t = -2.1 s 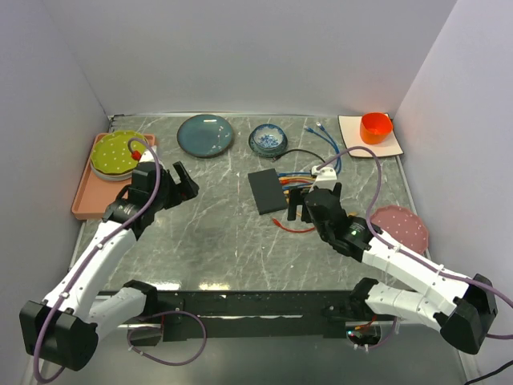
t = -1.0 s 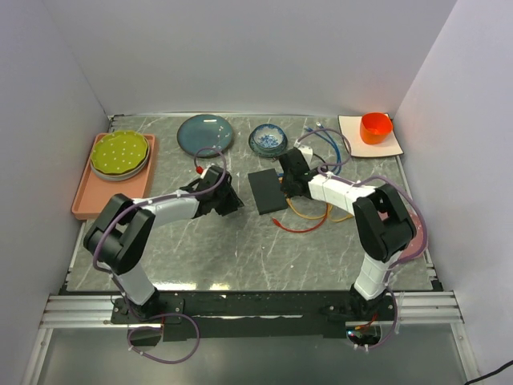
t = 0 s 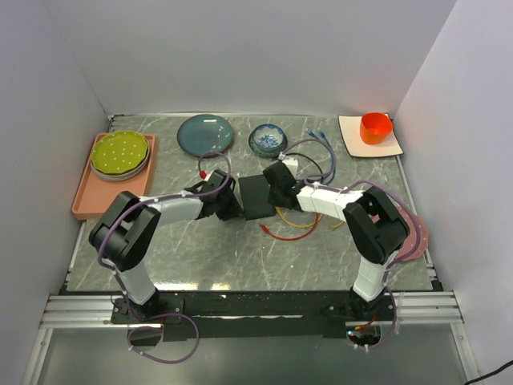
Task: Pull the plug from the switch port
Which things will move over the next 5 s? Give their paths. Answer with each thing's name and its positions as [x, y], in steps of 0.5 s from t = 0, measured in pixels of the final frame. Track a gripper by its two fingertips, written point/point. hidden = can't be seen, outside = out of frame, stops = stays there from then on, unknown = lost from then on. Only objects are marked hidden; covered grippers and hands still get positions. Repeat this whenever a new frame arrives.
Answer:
black network switch: [256, 197] [241, 207] [236, 210] [236, 210] [241, 201] [247, 190] stops
blue ethernet cable: [324, 175] [310, 191] [305, 195] [305, 195] [308, 216] [290, 258] [277, 264] stops
blue ethernet cable: [326, 181] [315, 198] [311, 203] [311, 203] [307, 225] [283, 260] [273, 267] stops
yellow ethernet cable: [305, 210] [292, 226] [287, 230] [287, 230] [270, 239] [242, 243] [234, 239] stops
yellow ethernet cable: [318, 209] [306, 220] [301, 224] [301, 224] [286, 236] [240, 252] [217, 240] stops
red ethernet cable: [303, 222] [287, 235] [282, 239] [282, 239] [263, 246] [230, 242] [224, 229] stops
black ethernet cable: [316, 181] [304, 199] [300, 204] [300, 204] [292, 221] [277, 245] [270, 247] stops
robot's left gripper: [237, 215]/[243, 212] [217, 204]/[227, 197] [228, 230]/[228, 230] [227, 236]/[227, 236] [233, 225]/[233, 225] [228, 210]/[228, 209] [226, 204]/[226, 204] [206, 191]/[212, 187] [211, 194]/[217, 190] [212, 192]/[217, 188] [210, 189]/[215, 185]
robot's right gripper: [274, 201]/[274, 201] [259, 213]/[259, 213] [267, 172]/[267, 172] [265, 187]/[265, 187] [270, 198]/[270, 198] [270, 211]/[270, 211] [266, 215]/[266, 215] [283, 206]/[283, 206] [276, 186]/[276, 186] [271, 189]/[271, 189] [271, 193]/[271, 193]

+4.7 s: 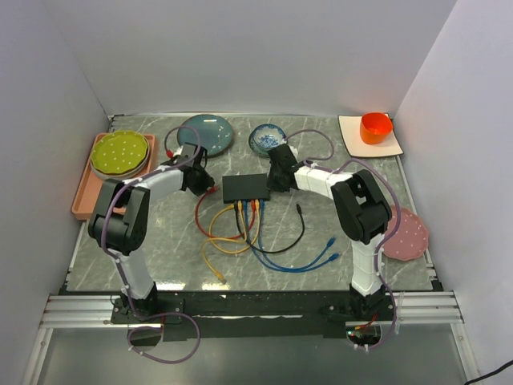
yellow ethernet cable: [216, 240] [216, 240] [211, 233] [209, 231] [209, 231] [210, 231] [211, 231] [217, 233] stops
robot's left gripper: [207, 190]/[212, 186] [218, 194]/[223, 191] [223, 186]/[227, 183] [209, 181]/[228, 166] [215, 180]/[230, 170] [225, 170]/[235, 163] [231, 173]/[238, 168] [224, 178]/[235, 170] [215, 169]/[233, 154] [227, 182]/[245, 169] [226, 185]/[244, 173]
robot's right gripper: [270, 190]/[270, 190] [272, 193]/[272, 193] [274, 195]/[274, 195] [280, 201]/[284, 201] [278, 211]/[278, 211] [276, 211]/[276, 211] [272, 205]/[272, 205] [274, 202]/[274, 202] [269, 203]/[293, 205] [264, 199]/[285, 198] [264, 194]/[279, 198]

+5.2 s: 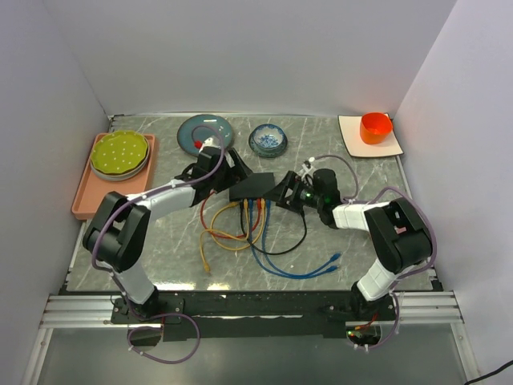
robot's left gripper: [230, 182]/[250, 172] [232, 188]/[251, 177] [237, 188]/[245, 182] [239, 190]/[239, 190] [239, 190]/[239, 190] [239, 190]/[240, 189] [240, 190]/[240, 189] [240, 194]/[243, 191] [255, 203]/[257, 202] stops
robot's right gripper: [265, 195]/[276, 202] [274, 199]/[284, 206] [275, 201]/[284, 207] [270, 196]/[277, 200] [267, 198]/[273, 202] [265, 197]/[269, 200] [266, 198]/[268, 199] [267, 198]/[268, 199] stops

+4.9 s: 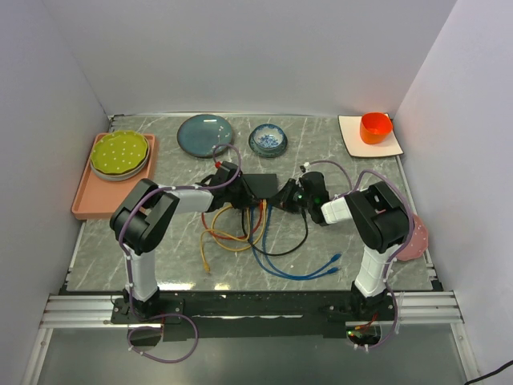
blue ethernet cable: [278, 267] [278, 268] [279, 286] [282, 292] [288, 261] [301, 227] [303, 223] [302, 228] [305, 218] [306, 166] [325, 177]
blue ethernet cable: [271, 270] [271, 270] [257, 272] [252, 273] stops
yellow ethernet cable: [237, 237] [236, 236] [231, 231] stops
robot's left gripper: [256, 202]/[258, 200] [255, 202]/[258, 200] [254, 199]/[256, 197] [250, 195]/[253, 193] [233, 185]/[243, 177] [226, 196]/[236, 188] [223, 199]/[235, 188] [223, 205]/[236, 195] [224, 210]/[237, 201] stops
robot's right gripper: [268, 202]/[269, 203] [266, 203]/[268, 204] [256, 224]/[257, 224] [258, 226]/[259, 226] [288, 183]/[289, 184] [358, 165]/[359, 166] [334, 171]/[351, 181] [301, 198]/[317, 204] [304, 198]/[304, 198] [309, 156]/[309, 156] [333, 156]/[333, 156]

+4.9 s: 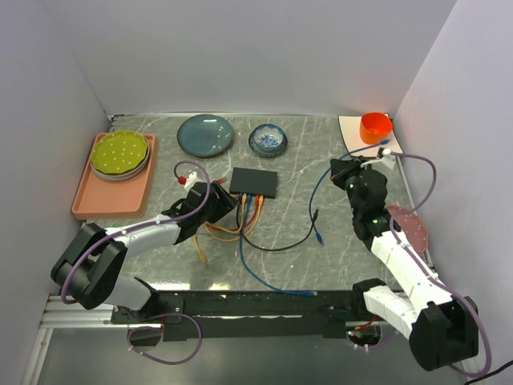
blue ethernet cable: [325, 176] [325, 182] [323, 192] [319, 205] stops
robot's left gripper: [225, 211]/[237, 201] [226, 211]/[238, 201] [227, 213]/[239, 203] [225, 213]/[238, 203] [206, 194]/[217, 182] [217, 192]/[226, 182] [227, 191]/[231, 187] [231, 201]/[234, 198] [218, 172]/[224, 166] [232, 177]/[236, 173] [233, 179]/[237, 175]
robot's right gripper: [333, 160]/[333, 160] [329, 130]/[329, 130] [328, 183]/[328, 183] [316, 189]/[328, 196] [290, 189]/[290, 189] [283, 186]/[283, 186] [278, 183]/[278, 183] [272, 179]/[272, 179] [273, 180]/[278, 183] [256, 198]/[263, 203] [254, 198]/[261, 203]

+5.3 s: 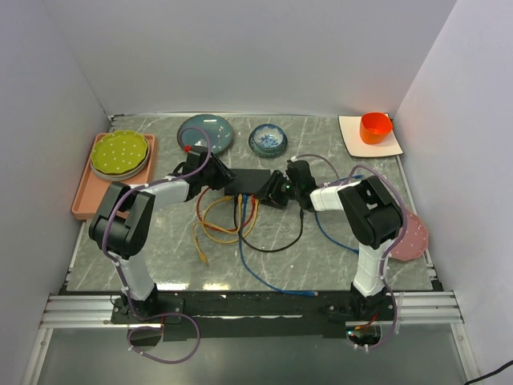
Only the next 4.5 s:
yellow ethernet cable: [227, 230] [226, 229] [226, 229] [225, 228] [225, 227] [224, 227] [224, 228] [226, 230] [245, 234] [265, 222]
robot's left gripper: [233, 180]/[237, 177] [233, 181]/[236, 177] [233, 182]/[236, 179] [233, 184]/[236, 181] [233, 185]/[237, 182] [237, 185]/[240, 182] [247, 195]/[250, 192] [246, 191]/[250, 188] [239, 183]/[243, 178] [229, 186]/[235, 179]
robot's right gripper: [254, 196]/[261, 201] [254, 195]/[257, 198] [254, 193]/[257, 197] [255, 192]/[257, 195] [255, 192]/[256, 193] [255, 192]/[256, 193] [255, 194]/[256, 194] [254, 201]/[255, 201] [280, 189]/[281, 190] [324, 164]/[325, 164]

